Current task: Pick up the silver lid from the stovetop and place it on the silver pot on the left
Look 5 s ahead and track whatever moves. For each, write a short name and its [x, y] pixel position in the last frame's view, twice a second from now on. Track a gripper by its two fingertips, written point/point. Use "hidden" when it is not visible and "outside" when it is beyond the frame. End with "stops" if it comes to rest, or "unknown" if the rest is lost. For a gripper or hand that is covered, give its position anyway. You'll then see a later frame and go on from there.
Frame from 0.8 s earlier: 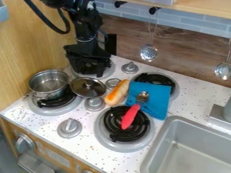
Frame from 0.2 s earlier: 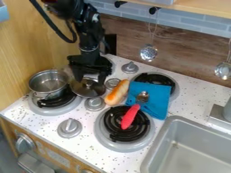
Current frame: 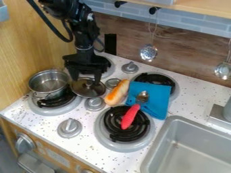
silver lid: [88, 87] [88, 87] [88, 87] [87, 87] [85, 88] [87, 87] [92, 80] [78, 69] [63, 69] [52, 73] [51, 78]
black robot gripper: [75, 81]/[97, 85] [74, 81]/[95, 83] [74, 83]/[95, 85] [75, 86]/[93, 87] [81, 86]/[90, 87] [83, 85]/[91, 86] [88, 79]/[96, 79] [74, 69]/[82, 68] [59, 70]/[67, 68] [49, 74]/[57, 72] [48, 78]/[56, 77]

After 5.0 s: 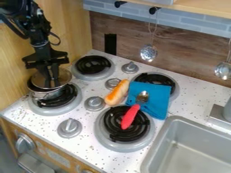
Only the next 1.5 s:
black robot gripper: [48, 78]/[56, 77] [47, 79]/[55, 78] [40, 80]/[56, 79] [37, 76]/[59, 76]

